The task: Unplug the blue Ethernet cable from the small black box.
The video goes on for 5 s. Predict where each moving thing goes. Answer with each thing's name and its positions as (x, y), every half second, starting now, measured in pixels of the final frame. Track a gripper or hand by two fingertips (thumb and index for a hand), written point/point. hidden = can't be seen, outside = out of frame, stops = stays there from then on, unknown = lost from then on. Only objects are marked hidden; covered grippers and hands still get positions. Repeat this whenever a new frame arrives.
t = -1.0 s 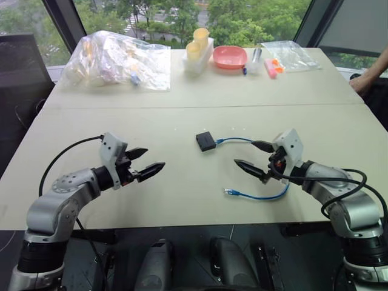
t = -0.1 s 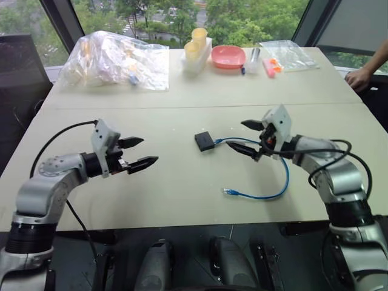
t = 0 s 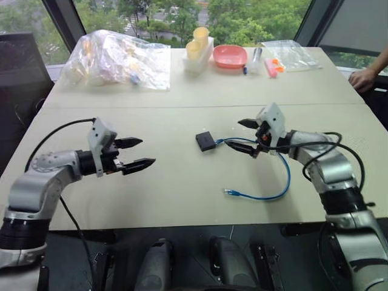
small black box: (206, 141) (203, 140) (202, 140) (202, 108) (201, 105) (199, 107) (191, 106) (183, 105) (188, 105) stops
blue Ethernet cable: (259, 171) (258, 170) (258, 175) (250, 162) (249, 160) (248, 161) (239, 158) (239, 152) (243, 152) (246, 151) (247, 150)
left gripper: (143, 141)/(156, 159) (146, 141)/(159, 160) (140, 135)/(155, 153) (167, 105)/(178, 115) (192, 101)/(201, 110) (198, 99)/(202, 104) (192, 99)/(195, 102) (184, 95)/(186, 99) (188, 96)/(190, 99) stops
right gripper: (237, 122)/(224, 141) (218, 130)/(210, 147) (212, 142)/(210, 147) (212, 114)/(209, 117) (212, 111)/(210, 115) (210, 112)/(208, 116) (225, 123)/(210, 130) (205, 118)/(202, 115) (201, 113)/(199, 109) (203, 110)/(201, 107) (202, 108)/(201, 105)
human hand: (349, 78)/(352, 89) (350, 77)/(351, 85) (346, 84)/(349, 90) (352, 89)/(358, 100) (355, 91)/(362, 103) (356, 92)/(364, 105) (355, 93)/(363, 104) (352, 88)/(357, 97) stops

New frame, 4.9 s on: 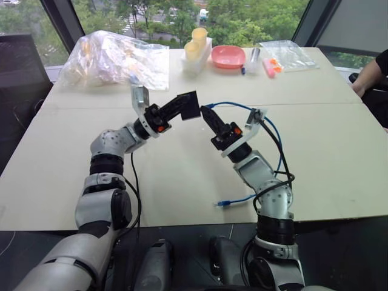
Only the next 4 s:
small black box: (189, 105) (188, 104) (187, 105) (189, 109) (189, 112) (188, 111) (195, 115) (216, 124) (217, 133)
blue Ethernet cable: (248, 151) (245, 149) (241, 152) (243, 154) (252, 156) (250, 157) (275, 168) (276, 180) (276, 180)
left gripper: (189, 96)/(191, 99) (188, 95)/(190, 98) (187, 95)/(189, 99) (189, 100)/(190, 104) (189, 102)/(191, 105) (189, 102)/(191, 105) (195, 107)/(198, 112) (223, 115)/(225, 121) (216, 116)/(230, 129)
right gripper: (202, 109)/(201, 105) (201, 107)/(200, 104) (205, 116)/(202, 112) (202, 112)/(201, 107) (202, 114)/(201, 111) (210, 113)/(208, 110) (255, 116)/(252, 116) (266, 135)/(250, 144) (264, 136)/(244, 146)
human hand: (351, 87)/(356, 96) (351, 87)/(356, 96) (351, 87)/(356, 96) (353, 87)/(358, 97) (352, 87)/(358, 97) (352, 87)/(358, 97) (359, 90)/(364, 99) (356, 86)/(361, 95) (357, 87)/(362, 96)

